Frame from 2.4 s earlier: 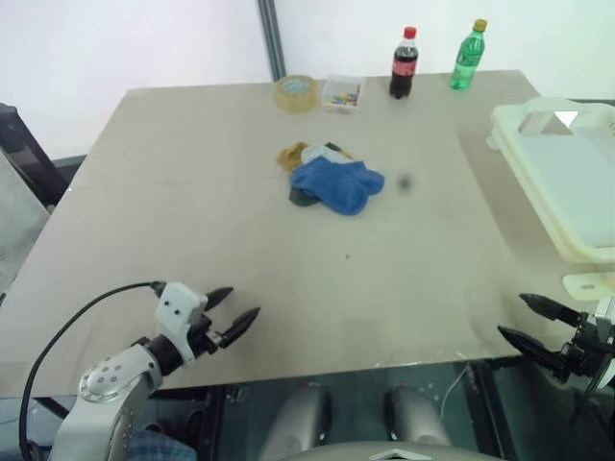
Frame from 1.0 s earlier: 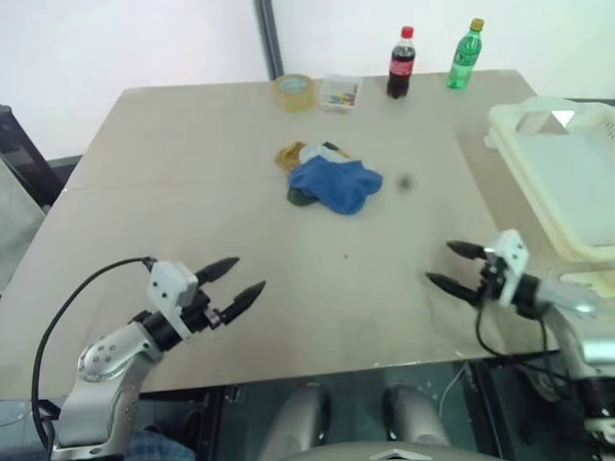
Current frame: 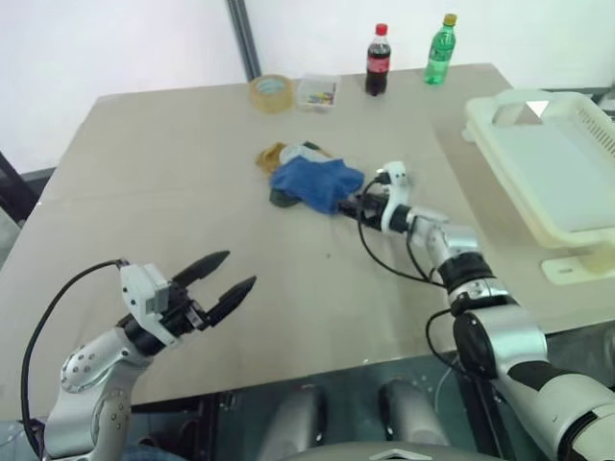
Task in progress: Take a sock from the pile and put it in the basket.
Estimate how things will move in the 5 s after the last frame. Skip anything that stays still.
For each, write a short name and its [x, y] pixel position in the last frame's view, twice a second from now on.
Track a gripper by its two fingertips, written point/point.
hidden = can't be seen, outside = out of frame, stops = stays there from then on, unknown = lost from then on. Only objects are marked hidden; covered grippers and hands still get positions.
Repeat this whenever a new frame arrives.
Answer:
blue ankle sock: [310, 183] [301, 186] [316, 194] [385, 254] [459, 236] [408, 234] [365, 240] [356, 238] [346, 243] [363, 258] [368, 261]
left gripper: [230, 251]/[257, 276] [230, 251]/[257, 276] [232, 257]/[258, 283] [239, 254]/[265, 281] [253, 258]/[275, 286] [273, 268]/[288, 303] [281, 275]/[294, 313] [282, 268]/[297, 306] [282, 268]/[295, 305] [281, 271]/[294, 307] [276, 266]/[291, 301]
right gripper: [347, 199]/[336, 206] [328, 202]/[325, 206] [348, 216]/[346, 219] [427, 267]/[426, 270] [484, 235]/[483, 239] [396, 232]/[394, 237] [335, 237]/[334, 242] [382, 226]/[381, 230] [389, 234]/[388, 238] [410, 262]/[409, 266] [425, 250]/[422, 254]

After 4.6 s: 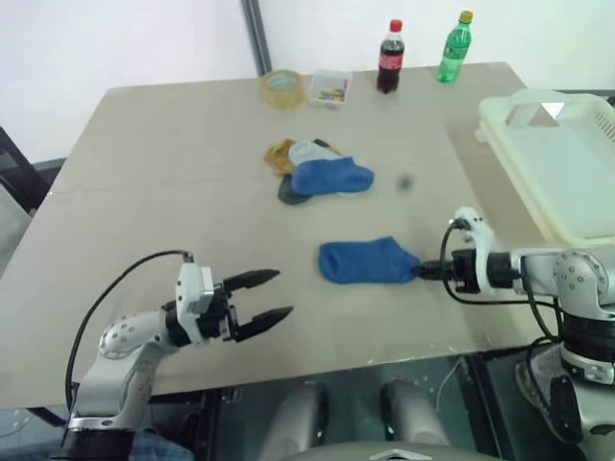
blue ankle sock: [332, 177] [330, 177] [328, 177] [321, 177] [321, 177] [321, 177] [348, 196] [377, 222] [355, 220] [353, 220] [369, 228]
left gripper: [281, 272]/[294, 307] [275, 264]/[290, 299] [272, 255]/[288, 287] [258, 247]/[280, 276] [247, 241]/[271, 266] [246, 246]/[270, 271] [255, 242]/[278, 267] [279, 229]/[301, 249] [322, 212]/[342, 217] [322, 220]/[324, 223] [332, 223]/[333, 226]
right gripper: [415, 268]/[414, 272] [416, 237]/[413, 241] [366, 173]/[365, 180] [354, 179]/[349, 183] [350, 178]/[343, 182] [355, 180]/[352, 183] [385, 200]/[384, 203] [415, 228]/[414, 232] [388, 229]/[387, 233] [392, 226]/[391, 230] [413, 240]/[412, 244]

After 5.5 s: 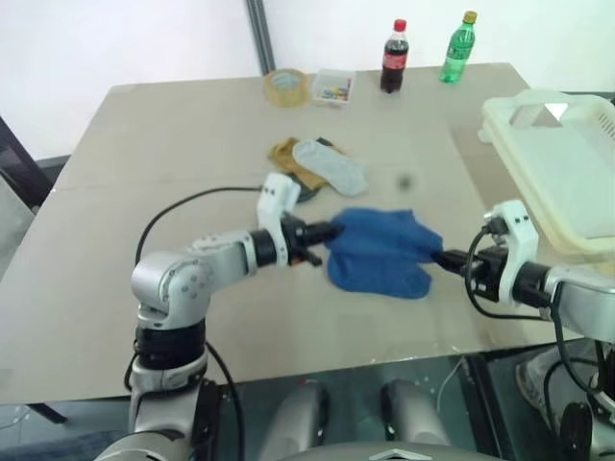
blue ankle sock: [379, 272] [380, 273] [382, 274] [382, 273] [382, 273] [383, 273] [382, 273] [379, 273] [376, 274] [384, 273] [391, 271]
blue ankle sock: [385, 235] [387, 267] [386, 269] [387, 265] [387, 265] [386, 266] [384, 267] [381, 268] [378, 268] [385, 268] [391, 267]
left gripper: [342, 226]/[343, 230] [348, 263]/[349, 267] [352, 265]/[352, 269] [355, 258]/[356, 262] [355, 258]/[356, 262] [356, 261]/[357, 265] [352, 262]/[357, 267] [338, 258]/[352, 265] [324, 254]/[347, 264] [360, 264]/[371, 271] [381, 257]/[383, 260]
right gripper: [433, 254]/[432, 257] [435, 275]/[434, 279] [431, 279]/[430, 282] [430, 278]/[428, 282] [422, 279]/[416, 284] [428, 246]/[405, 262] [406, 259]/[384, 280] [404, 260]/[382, 280] [402, 261]/[380, 280] stops

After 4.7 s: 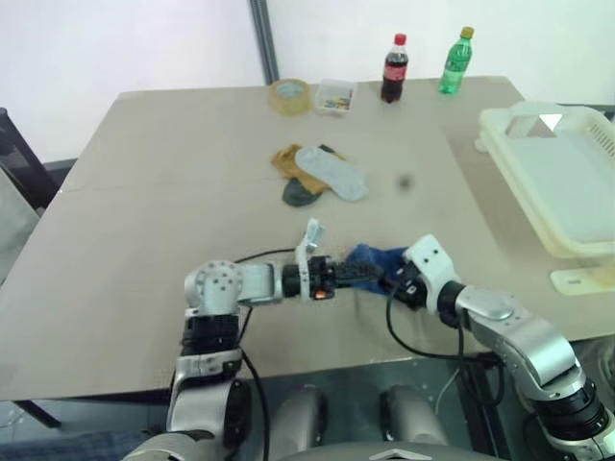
blue ankle sock: [388, 273] [394, 271] [399, 271] [403, 273] [406, 278] [411, 281] [410, 282] [406, 283] [402, 284] [415, 280] [454, 271]
blue ankle sock: [388, 268] [394, 266] [399, 267] [403, 270] [406, 275] [411, 278] [411, 279] [407, 280] [403, 281] [416, 278] [455, 269]
left gripper: [380, 270]/[383, 274] [386, 254]/[389, 257] [399, 251]/[400, 254] [408, 255]/[410, 259] [414, 261]/[416, 264] [417, 263]/[419, 266] [414, 260]/[416, 262] [414, 260]/[416, 263] [414, 261]/[416, 264] [403, 255]/[410, 268] [377, 241]/[397, 279]
right gripper: [399, 262]/[378, 280] [400, 263]/[384, 280] [406, 261]/[392, 277] [420, 257]/[402, 268] [410, 271]/[405, 276] [415, 281]/[411, 284] [420, 286]/[414, 290] [415, 287]/[410, 291] [410, 288]/[407, 292] [423, 285]/[420, 288] [463, 276]/[461, 279]

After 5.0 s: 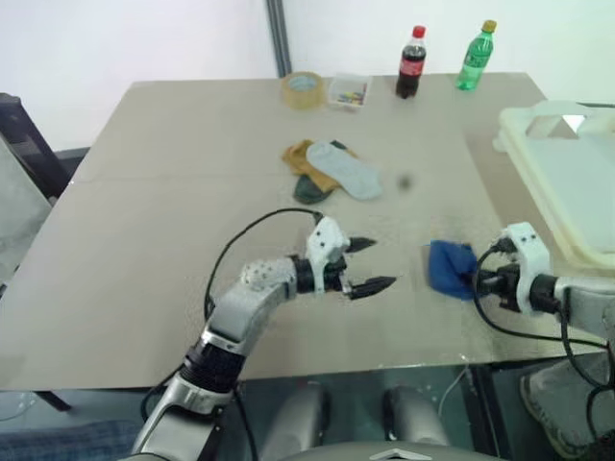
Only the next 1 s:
blue ankle sock: [454, 271] [557, 175] [604, 188]
blue ankle sock: [455, 269] [558, 174] [605, 187]
left gripper: [377, 241]/[397, 279] [400, 214]/[425, 257] [417, 199]/[444, 244]
right gripper: [463, 276]/[461, 279] [576, 178]/[574, 182] outside

